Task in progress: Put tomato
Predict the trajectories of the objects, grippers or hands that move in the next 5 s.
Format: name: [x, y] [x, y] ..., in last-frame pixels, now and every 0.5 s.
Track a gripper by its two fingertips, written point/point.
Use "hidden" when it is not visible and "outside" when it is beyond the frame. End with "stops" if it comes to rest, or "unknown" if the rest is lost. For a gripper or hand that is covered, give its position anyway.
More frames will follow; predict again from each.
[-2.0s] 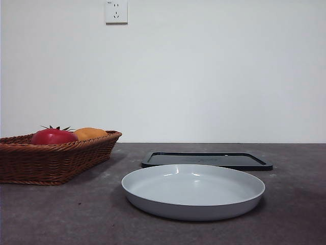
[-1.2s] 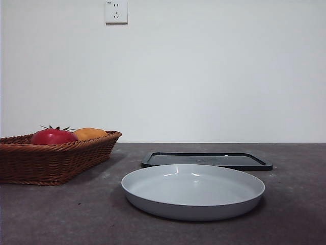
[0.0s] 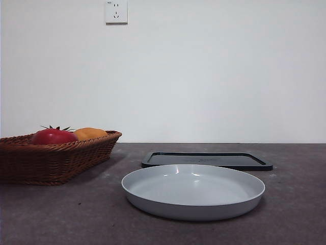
red tomato: [54, 149] [54, 149] [54, 149] [54, 149] [54, 149] [54, 149] [54, 149] [52, 149] [46, 149] [47, 139] [84, 73]
left gripper: outside outside outside [46, 28]/[2, 51] [60, 63]/[17, 80] [71, 102]/[29, 113] [77, 125]/[35, 132] [76, 138]/[34, 142] [70, 141]/[29, 143] [70, 130]/[28, 131] [104, 62]/[62, 74]

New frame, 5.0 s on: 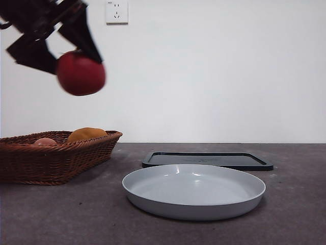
red tomato: [81, 72] [153, 90] [186, 149] [186, 167] stops
left gripper: [101, 62]/[59, 73] [176, 78]/[131, 91] [212, 142]/[166, 139] [212, 162]/[167, 153] [212, 147]/[163, 142] [172, 59]/[131, 76] [84, 0]/[48, 39] [64, 0]/[27, 35] stops
right gripper: outside outside outside outside outside outside outside [271, 7]/[305, 30] [194, 65]/[230, 93] [166, 140]/[207, 145] [156, 161]/[206, 158]

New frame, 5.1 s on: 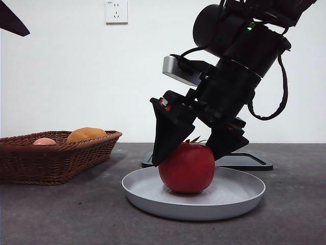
red tomato: [186, 167] [187, 148] [197, 107] [199, 144] [202, 146] stops
left gripper: [65, 0]/[29, 35] [65, 0]/[29, 35] [65, 0]/[29, 35] [65, 0]/[29, 34] [65, 0]/[29, 34] [65, 0]/[29, 34] [65, 0]/[29, 34] [65, 0]/[29, 34] [66, 0]/[30, 31] [70, 0]/[39, 8] [71, 0]/[41, 5]
right gripper: [154, 165]/[206, 160] [162, 147]/[204, 141] [179, 106]/[213, 104] [182, 143]/[214, 140] [180, 145]/[217, 143] [201, 72]/[237, 80] [238, 8]/[278, 34] [286, 0]/[321, 20] [285, 0]/[320, 18] [279, 0]/[310, 1] [279, 0]/[311, 0]

